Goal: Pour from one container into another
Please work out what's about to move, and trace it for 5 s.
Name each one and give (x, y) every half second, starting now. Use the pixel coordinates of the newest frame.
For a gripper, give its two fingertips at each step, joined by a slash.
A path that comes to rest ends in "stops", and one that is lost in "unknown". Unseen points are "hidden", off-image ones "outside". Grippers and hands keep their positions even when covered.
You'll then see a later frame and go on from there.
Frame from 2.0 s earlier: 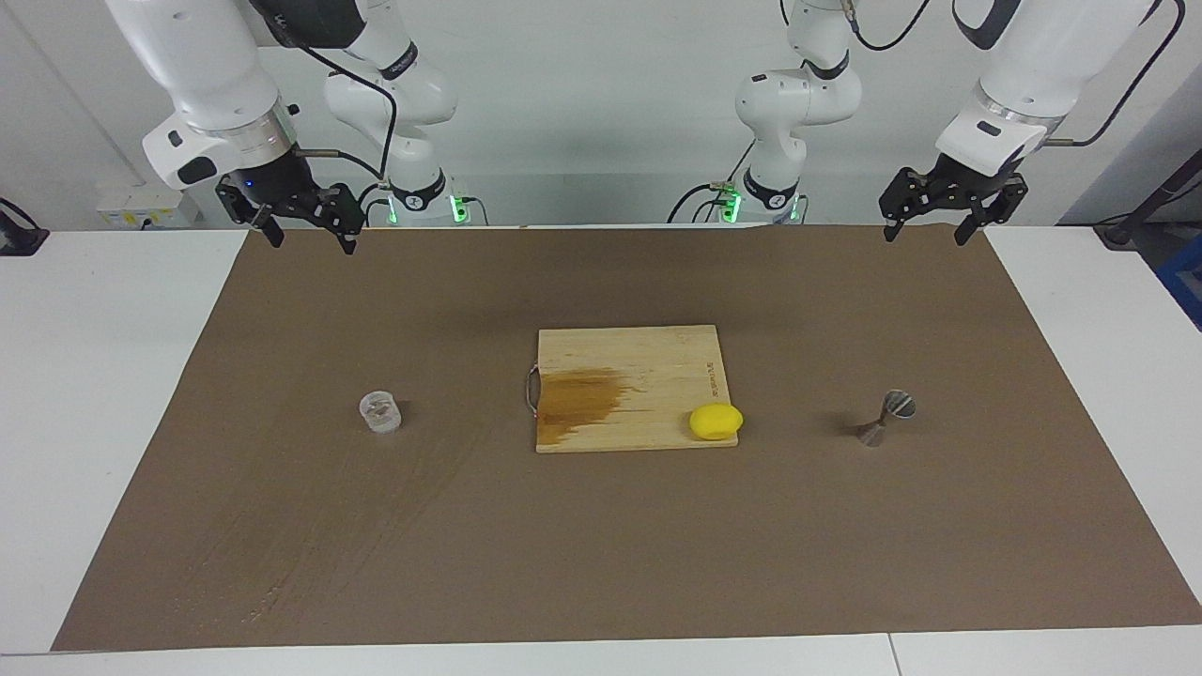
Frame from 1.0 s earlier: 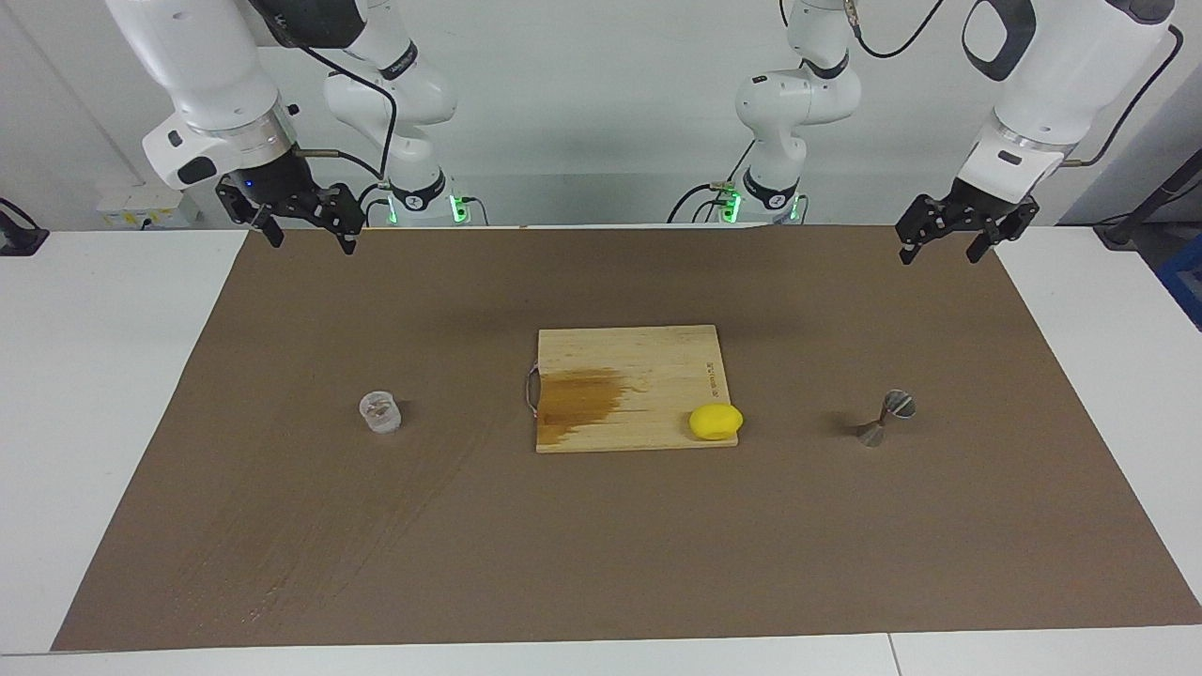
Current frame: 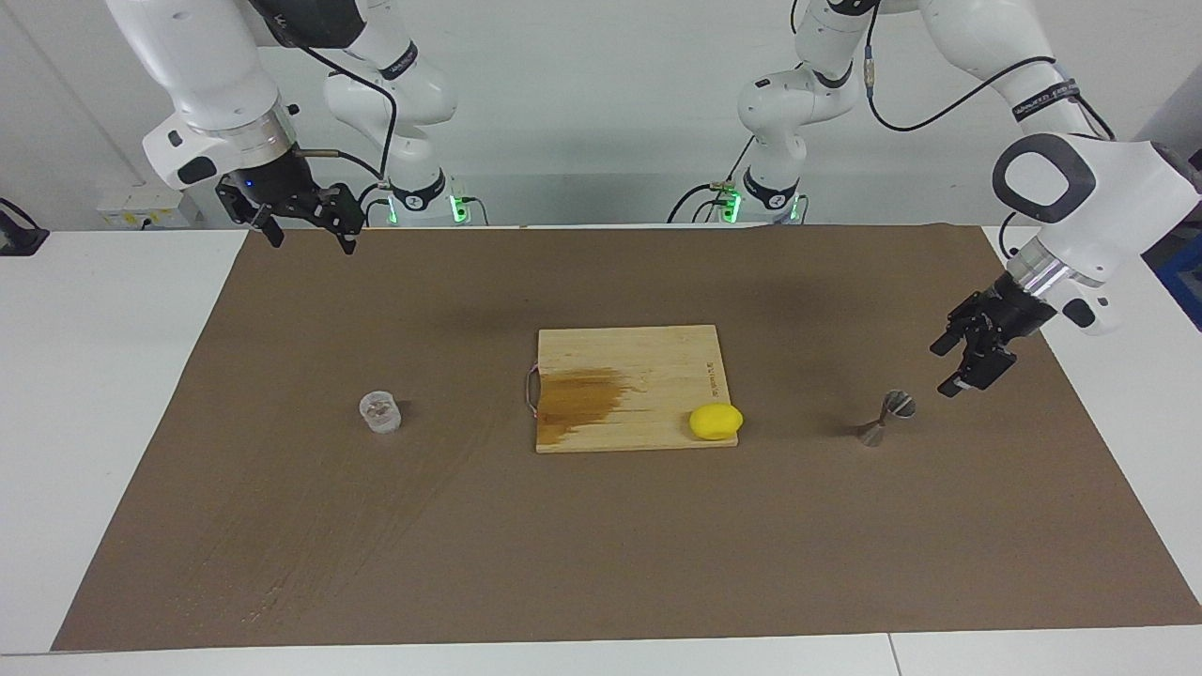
robot's left gripper: (948, 391)/(939, 354) (962, 422)/(912, 382) (945, 423)/(893, 387) (946, 423)/(894, 389) (937, 425)/(887, 393) (927, 426)/(883, 397) (924, 425)/(881, 397) (920, 423)/(877, 395) (924, 422)/(880, 396) (920, 422)/(883, 401) (915, 421)/(886, 405)

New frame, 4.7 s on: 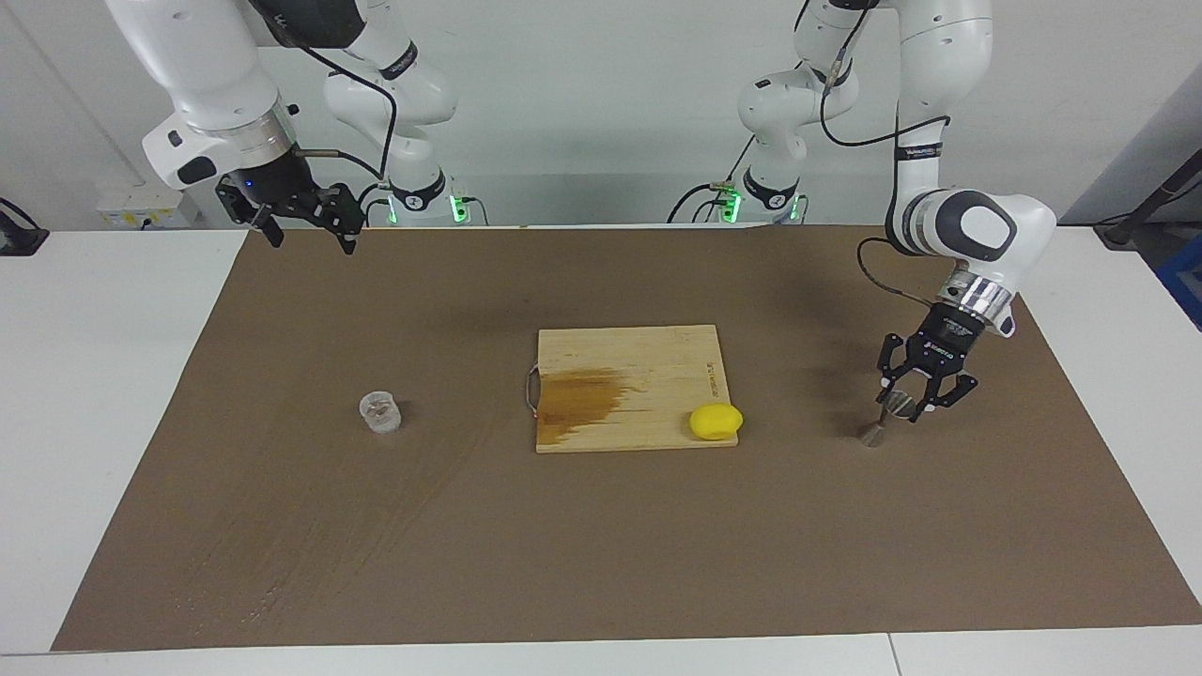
metal jigger: (886, 419) (887, 420) (825, 412) (674, 392) (593, 392) (588, 394) (588, 391) stops
robot's left gripper: (914, 421)/(886, 405) (921, 422)/(891, 406) (859, 412)/(828, 390) (690, 392)/(664, 372) (593, 395)/(572, 374) (592, 400)/(571, 379) (592, 396)/(572, 375) (585, 385)/(566, 365) (588, 386)/(564, 359) (609, 375)/(573, 335) (744, 388)/(699, 352)
robot's right gripper: (282, 241)/(349, 248) (281, 241)/(349, 248) (281, 241)/(349, 248) (281, 241)/(349, 248) (281, 241)/(348, 248) (279, 242)/(344, 253) (278, 269)/(312, 303) (280, 313)/(276, 362) (283, 349)/(263, 399) (311, 374)/(289, 424) (361, 400)/(342, 448)

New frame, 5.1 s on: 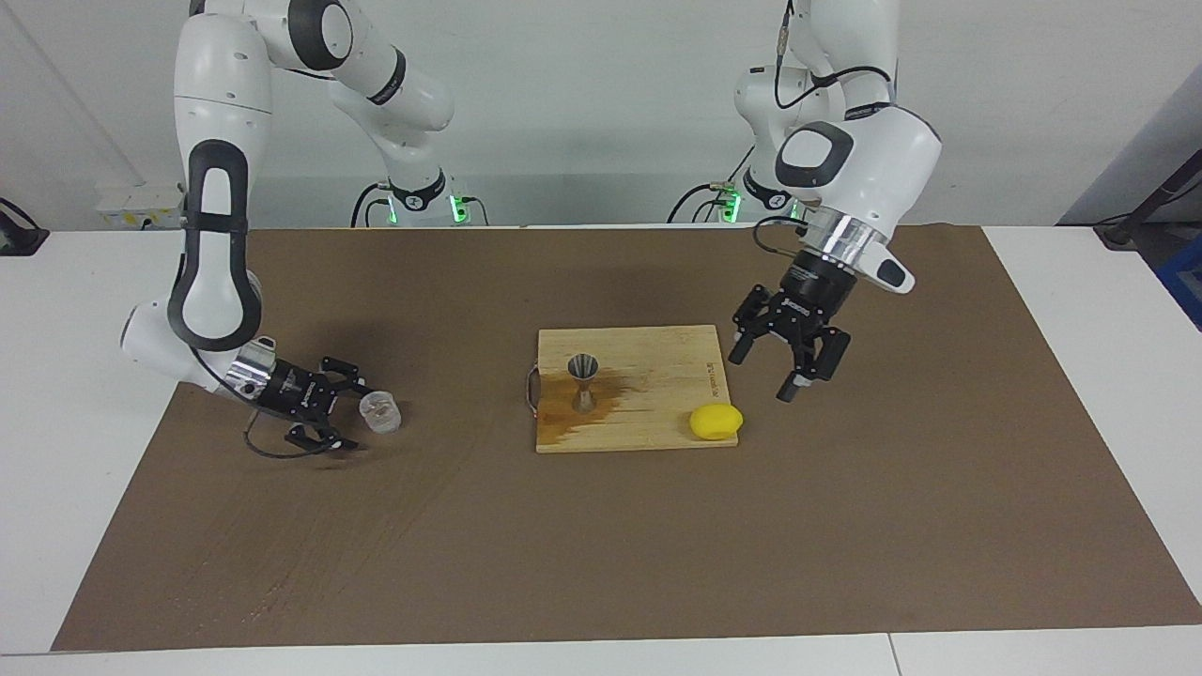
small clear cup: (379, 411) (379, 411) (379, 411) (379, 412) (391, 416) (410, 417) (507, 399) (561, 388) (554, 388) (541, 390) (545, 384)
robot's left gripper: (783, 396)/(736, 363) (865, 401)/(825, 373) (861, 383)/(852, 352) (872, 319)/(913, 304) (908, 253)/(968, 250) (909, 226)/(973, 227) stops
robot's right gripper: (374, 399)/(356, 446) (386, 394)/(369, 439) (396, 401)/(381, 440) (397, 406)/(384, 438) (397, 411)/(387, 436) (427, 415)/(416, 440) (524, 397)/(516, 426) (564, 387)/(564, 414) (560, 379)/(564, 405) (546, 381)/(552, 405) (557, 370)/(568, 393)

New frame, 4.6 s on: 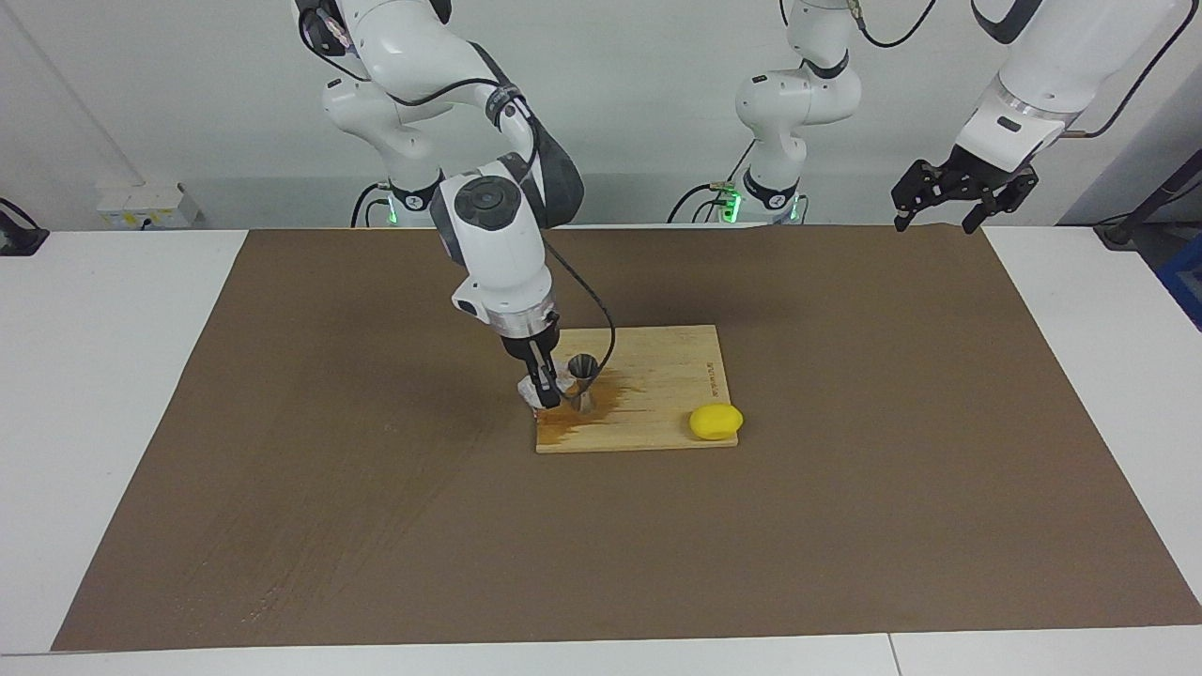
small clear cup: (539, 391) (546, 383) (552, 375) (557, 366) (561, 356) (566, 356) (529, 381) (468, 403) (410, 409) (372, 407) (363, 403)
robot's right gripper: (546, 381)/(552, 405) (557, 369)/(569, 391) (554, 366)/(567, 388) (559, 353)/(569, 376) (566, 347)/(573, 371) (563, 356)/(565, 382) (542, 384)/(535, 412) (478, 405)/(466, 434) (427, 403)/(417, 431) (390, 401)/(383, 427) (378, 398)/(371, 423)

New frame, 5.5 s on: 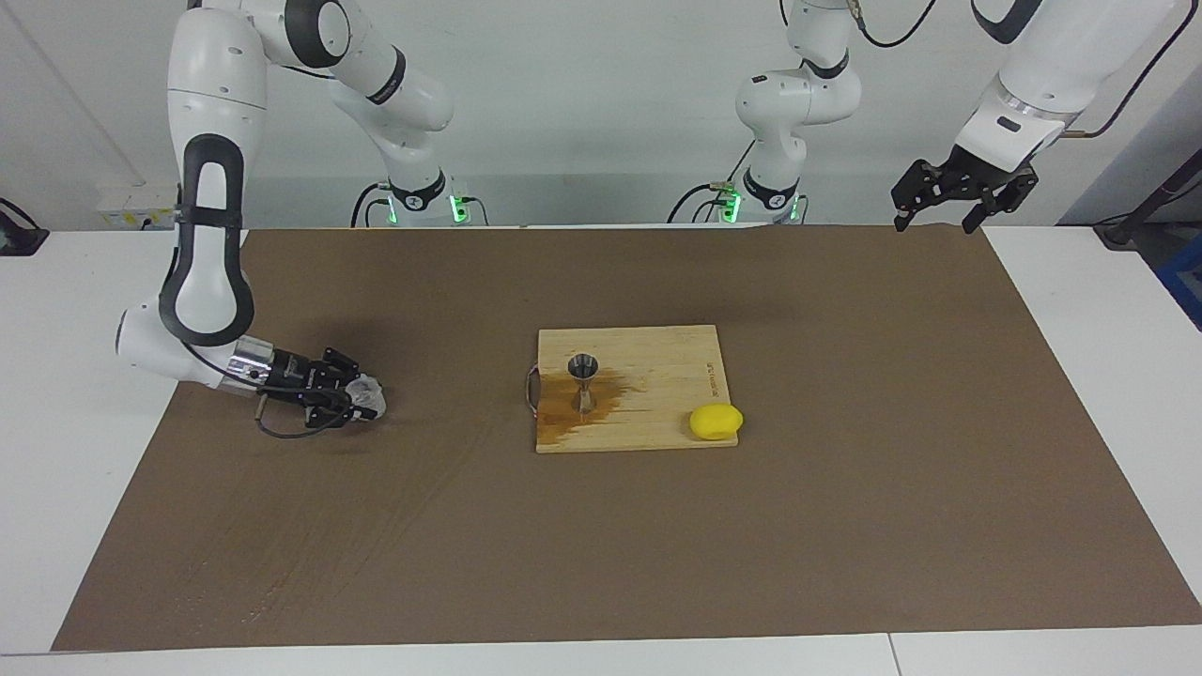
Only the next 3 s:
robot's right gripper: (380, 392)/(376, 415) (366, 379)/(363, 416) (300, 349)/(304, 387) (326, 347)/(368, 366) (310, 315)/(372, 327) (281, 255)/(346, 268) (283, 256)/(350, 265)

